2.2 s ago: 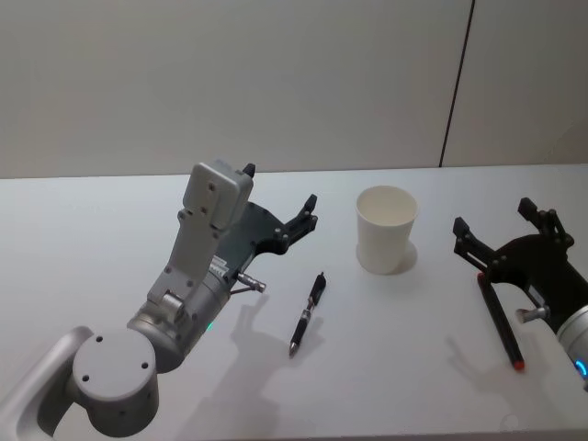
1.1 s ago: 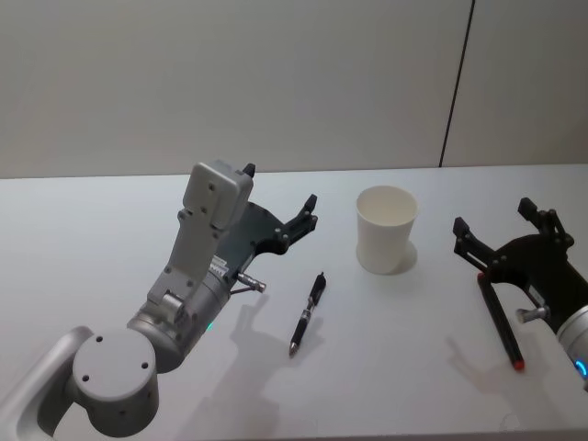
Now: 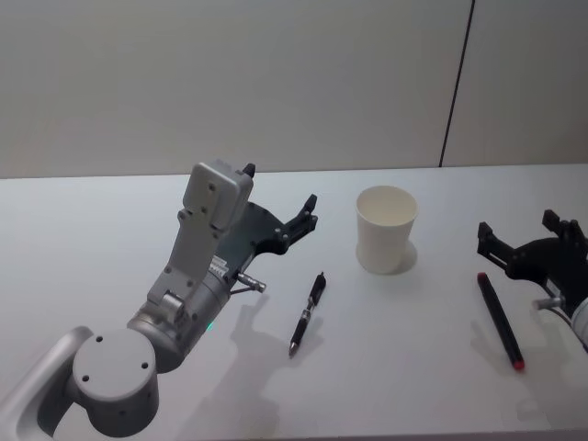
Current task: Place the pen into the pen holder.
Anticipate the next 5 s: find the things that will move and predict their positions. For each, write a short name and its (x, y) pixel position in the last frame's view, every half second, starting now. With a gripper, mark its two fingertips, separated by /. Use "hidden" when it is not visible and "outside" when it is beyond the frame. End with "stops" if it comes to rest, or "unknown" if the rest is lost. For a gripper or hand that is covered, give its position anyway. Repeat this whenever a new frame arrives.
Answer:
black marker with red ends: (501, 321) (501, 321) (501, 321) (501, 321) (501, 321) (501, 321) (501, 321) (502, 321) (507, 319) (503, 308) (498, 266)
robot's right gripper: (482, 230)/(544, 217) (488, 245)/(547, 232) (483, 255)/(539, 240) (473, 260)/(527, 246) (468, 275)/(520, 261) (468, 284)/(519, 272) (468, 285)/(515, 274) (477, 288)/(503, 282) (483, 290)/(493, 288) (479, 271)/(488, 269) (476, 230)/(485, 227)

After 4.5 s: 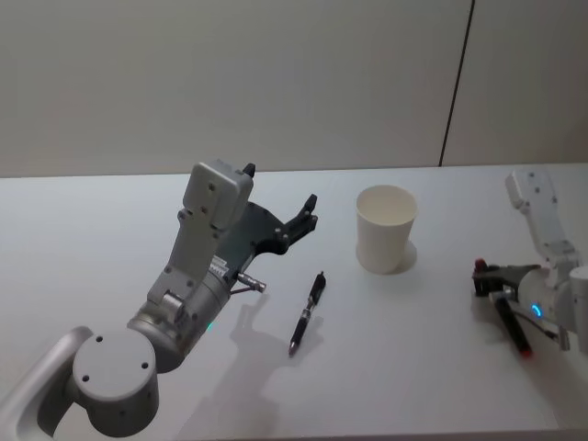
black marker with red ends: (503, 308) (498, 266) (493, 224) (478, 180) (456, 137) (427, 132) (400, 134) (391, 150) (389, 161) (374, 209) (374, 216)
robot's right gripper: (479, 271)/(488, 269) (476, 230)/(485, 227) (471, 183)/(481, 180) (461, 137)/(471, 134) (439, 94)/(450, 90) (406, 81)/(416, 77) (387, 95)/(396, 91) (378, 110)/(387, 106) (374, 123)/(383, 119) (361, 134)/(391, 121) (359, 137)/(410, 117)

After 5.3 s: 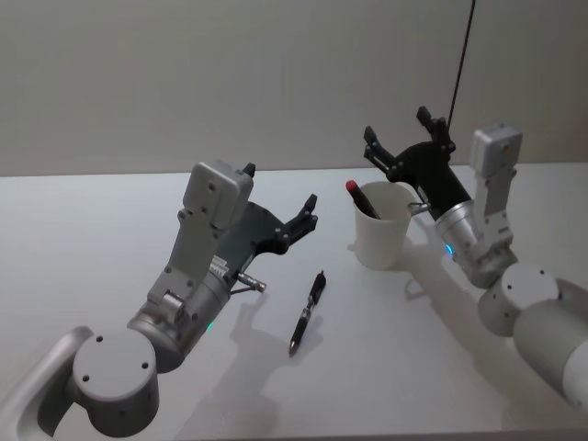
robot's left gripper: (249, 170)/(308, 200) (250, 170)/(308, 200) (249, 170)/(308, 200) (249, 170)/(308, 200) (249, 170)/(308, 200) (249, 170)/(308, 200) (249, 173)/(308, 203) (243, 189)/(301, 217) (242, 216)/(298, 238) (258, 246)/(311, 266) (275, 279)/(325, 300)
robot's right gripper: (369, 130)/(419, 111) (400, 116)/(450, 100) (441, 121)/(493, 104) (478, 145)/(531, 126) (504, 171)/(557, 152) (513, 190)/(567, 170) (516, 197)/(569, 177) stops

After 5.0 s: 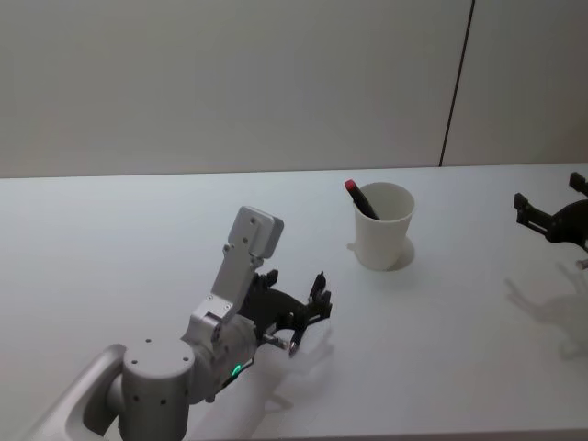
black and silver click pen: (308, 313) (308, 313) (308, 313) (308, 313) (308, 313) (308, 313) (308, 311) (302, 306) (293, 287) (293, 254) (311, 225)
robot's left gripper: (275, 279)/(325, 300) (274, 296)/(323, 317) (270, 306)/(318, 326) (274, 310)/(318, 329) (288, 319)/(310, 329) (292, 324)/(306, 330) (292, 324)/(300, 327) (287, 318)/(294, 321) (276, 301)/(284, 305) (272, 274)/(279, 278) (287, 246)/(294, 251)

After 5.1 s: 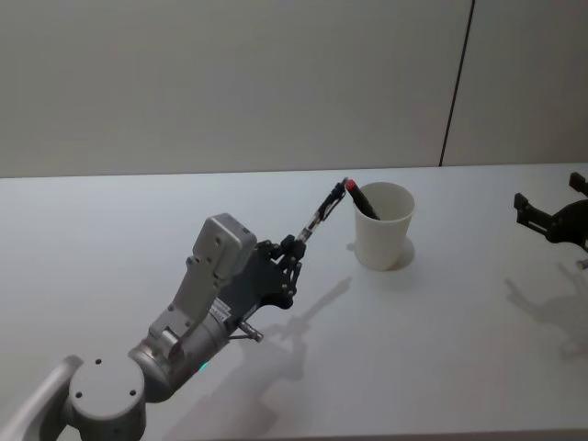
black and silver click pen: (315, 220) (346, 220) (378, 221) (409, 221) (425, 227) (439, 231) (444, 233) stops
robot's left gripper: (291, 242)/(298, 248) (315, 236)/(322, 243) (349, 236)/(355, 243) (374, 235)/(379, 243) (390, 239)/(395, 247) (402, 244)/(407, 252) (406, 246)/(411, 254) stops
robot's right gripper: (517, 200)/(571, 179) (517, 200)/(571, 179) (517, 200)/(571, 179) (517, 200)/(571, 179) (517, 200)/(571, 179) (517, 200)/(571, 180) (520, 200)/(573, 180) (530, 208)/(581, 187) (529, 228)/(574, 207) (523, 251)/(557, 231) (517, 255)/(542, 238)

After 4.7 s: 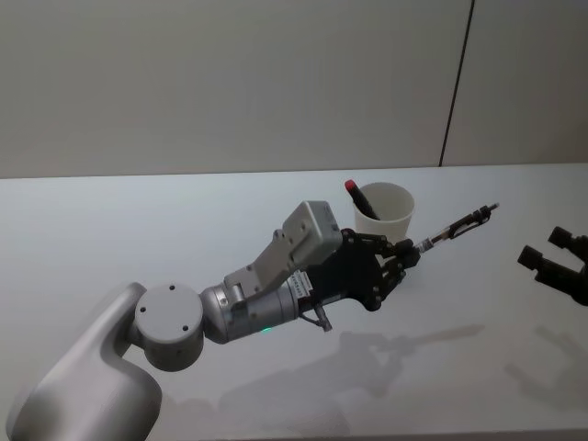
black and silver click pen: (446, 233) (446, 233) (446, 233) (446, 233) (446, 233) (446, 233) (446, 233) (447, 234) (449, 236) (453, 237) (458, 214)
robot's left gripper: (407, 246)/(412, 255) (407, 246)/(412, 255) (407, 246)/(412, 255) (407, 246)/(412, 255) (407, 246)/(412, 255) (407, 246)/(412, 255) (407, 246)/(412, 255) (407, 246)/(412, 255) (407, 246)/(412, 255) (404, 234)/(422, 266) (396, 222)/(428, 279)
robot's right gripper: (522, 255)/(552, 235) (513, 253)/(537, 237) (499, 251)/(519, 241) (485, 247)/(502, 242) (471, 239)/(487, 237) (462, 228)/(478, 230) (456, 221)/(472, 222) (455, 215)/(464, 215) (461, 212)/(464, 212) (466, 207)/(469, 207) (470, 181)/(474, 180)

